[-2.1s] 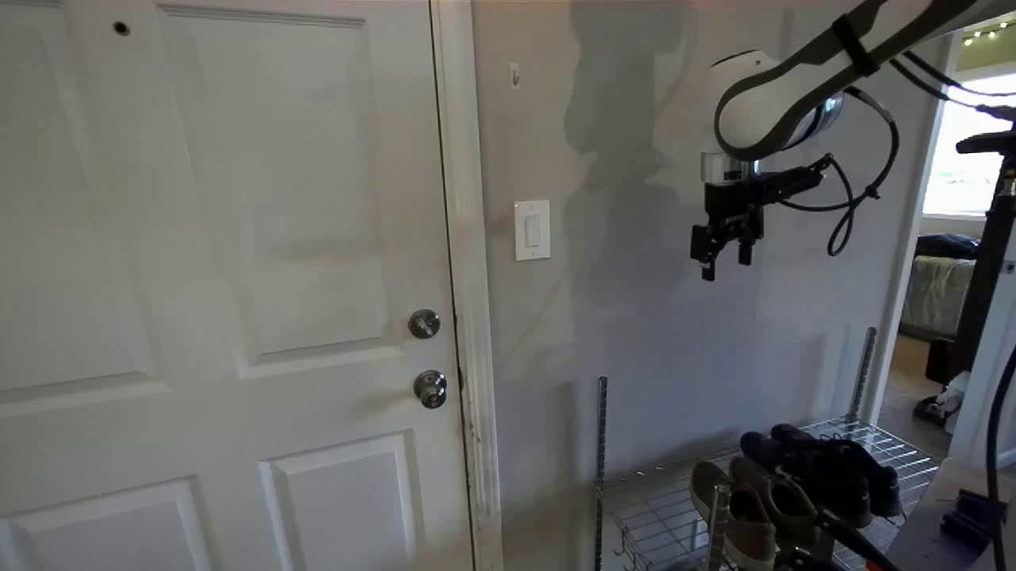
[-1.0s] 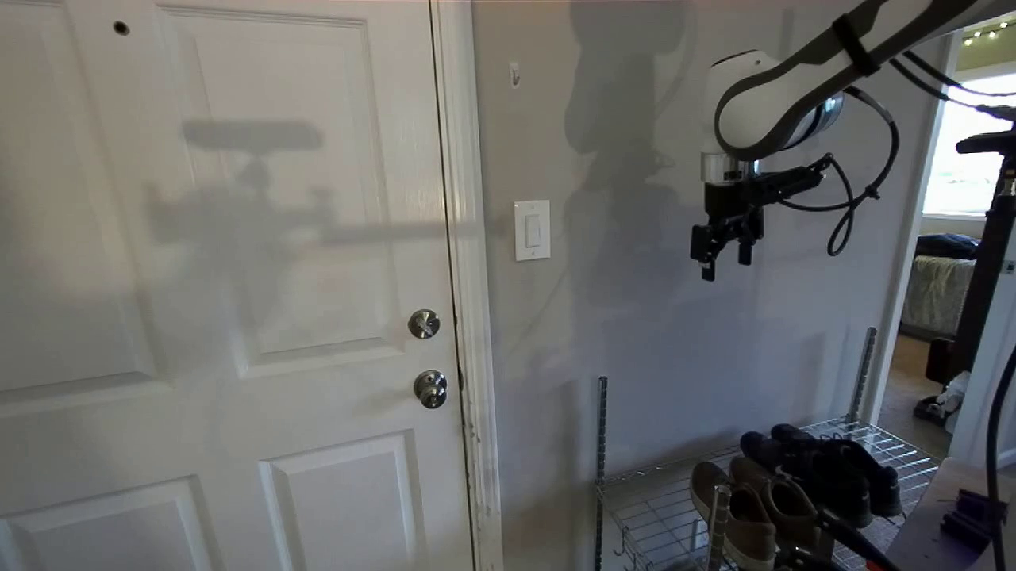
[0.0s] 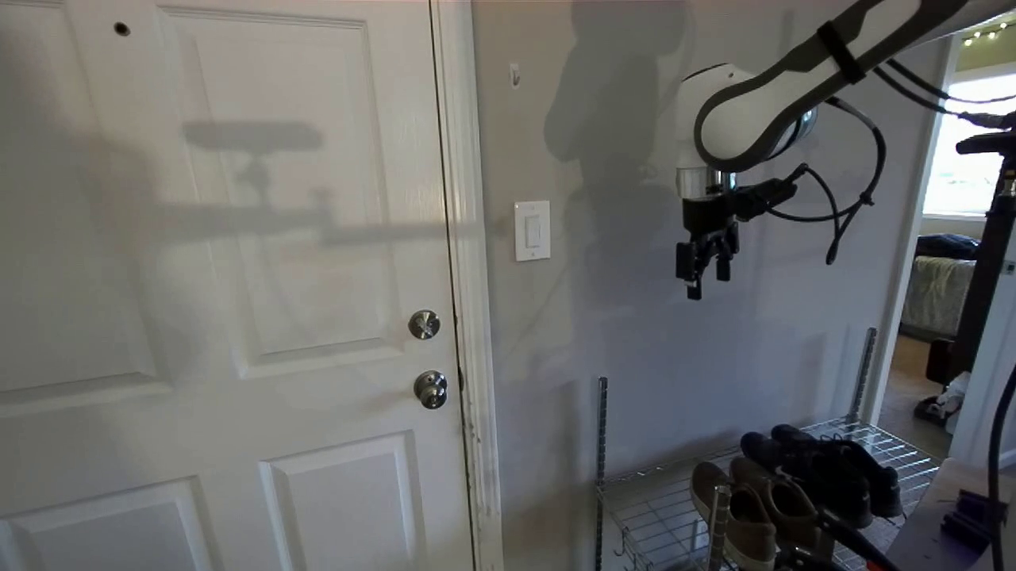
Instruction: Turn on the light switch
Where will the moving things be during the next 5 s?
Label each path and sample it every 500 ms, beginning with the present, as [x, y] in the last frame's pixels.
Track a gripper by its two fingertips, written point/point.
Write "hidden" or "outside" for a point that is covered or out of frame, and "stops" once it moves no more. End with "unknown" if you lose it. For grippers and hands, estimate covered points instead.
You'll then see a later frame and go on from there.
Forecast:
gripper: [723, 280]/[696, 298] [666, 302]/[637, 317] [643, 309]/[610, 321] [600, 322]/[566, 334] [604, 329]/[568, 339] [605, 328]/[569, 339] [593, 319]/[558, 328] [602, 304]/[567, 312] [587, 297]/[550, 303] [580, 273]/[540, 277] [585, 282]/[543, 286]

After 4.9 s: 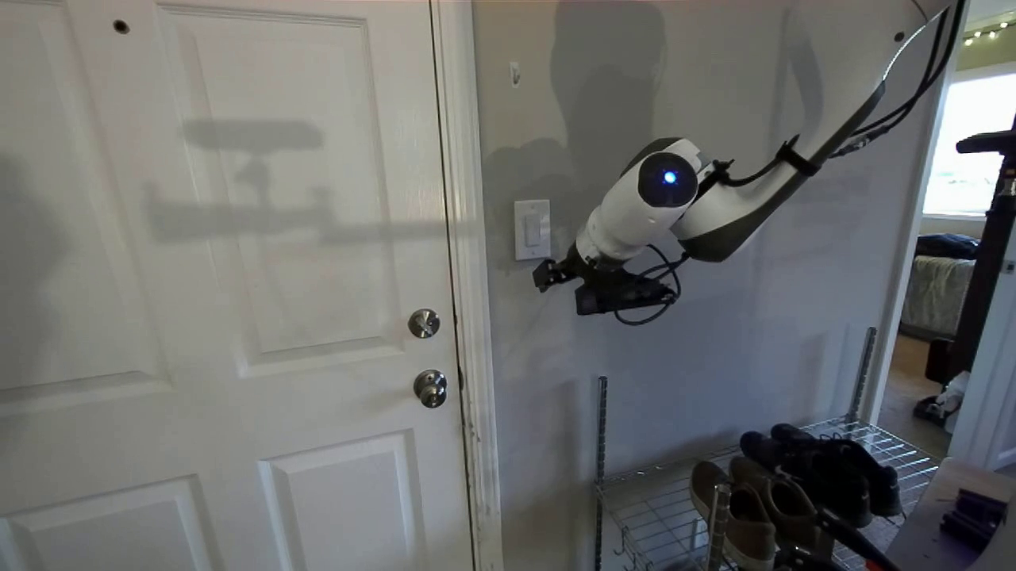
gripper: [585, 282]/[543, 286] [584, 270]/[542, 271] [583, 264]/[540, 264] [581, 256]/[538, 256] [581, 231]/[538, 230] [575, 226]/[534, 226] [577, 220]/[537, 220] [577, 220]/[537, 221] [567, 218]/[528, 219] [582, 238]/[541, 236] [611, 259]/[563, 254]

